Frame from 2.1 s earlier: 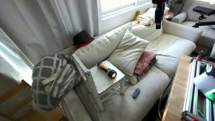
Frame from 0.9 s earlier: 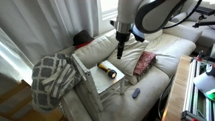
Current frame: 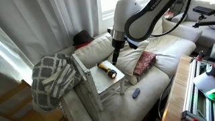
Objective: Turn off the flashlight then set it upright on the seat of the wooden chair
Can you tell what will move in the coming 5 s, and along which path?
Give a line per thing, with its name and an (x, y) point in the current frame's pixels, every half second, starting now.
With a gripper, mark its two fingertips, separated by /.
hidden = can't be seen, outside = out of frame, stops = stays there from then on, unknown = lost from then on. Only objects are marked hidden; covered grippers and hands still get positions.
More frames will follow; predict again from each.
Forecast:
gripper: (116, 57)/(114, 64) (114, 59)/(112, 67) (112, 63)/(110, 68) (110, 68)/(110, 68) (109, 68)/(109, 68) (109, 68)/(109, 68) (108, 68)/(108, 68) (109, 68)/(109, 68) (109, 68)/(109, 68) (110, 65)/(108, 68) (108, 59)/(105, 65)

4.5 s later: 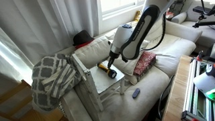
yellow and black flashlight: (107, 70) (107, 70) (107, 70) (107, 70) (107, 70) (107, 70) (106, 71) (102, 75) (99, 78) stops
gripper: (110, 66)/(109, 68) (108, 59)/(105, 66) (106, 58)/(103, 64) (106, 62)/(102, 69) (104, 62)/(100, 68) (103, 64)/(99, 69) (102, 65)/(99, 69) (95, 64)/(93, 68) (101, 63)/(97, 69) (98, 67)/(95, 75) (98, 69)/(94, 77)

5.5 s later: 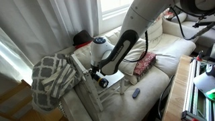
yellow and black flashlight: (99, 78) (99, 78) (99, 78) (99, 76) (98, 72) (99, 69) (100, 68) (100, 68) (96, 69) (95, 68) (94, 67)
gripper: (97, 72)/(92, 79) (95, 71)/(90, 78) (94, 73)/(90, 77) (91, 74)/(88, 78) (90, 68)/(88, 72) (91, 64)/(90, 67) (93, 61)/(92, 65) (93, 61)/(92, 65) (92, 61)/(91, 65) (91, 61)/(90, 65) (90, 60)/(90, 64)

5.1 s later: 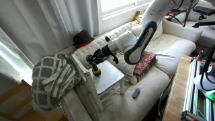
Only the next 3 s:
gripper: (90, 59)/(90, 64) (91, 60)/(92, 65) (93, 58)/(94, 65) (95, 55)/(95, 62) (102, 52)/(102, 58) (110, 50)/(111, 55) (116, 41)/(117, 44)

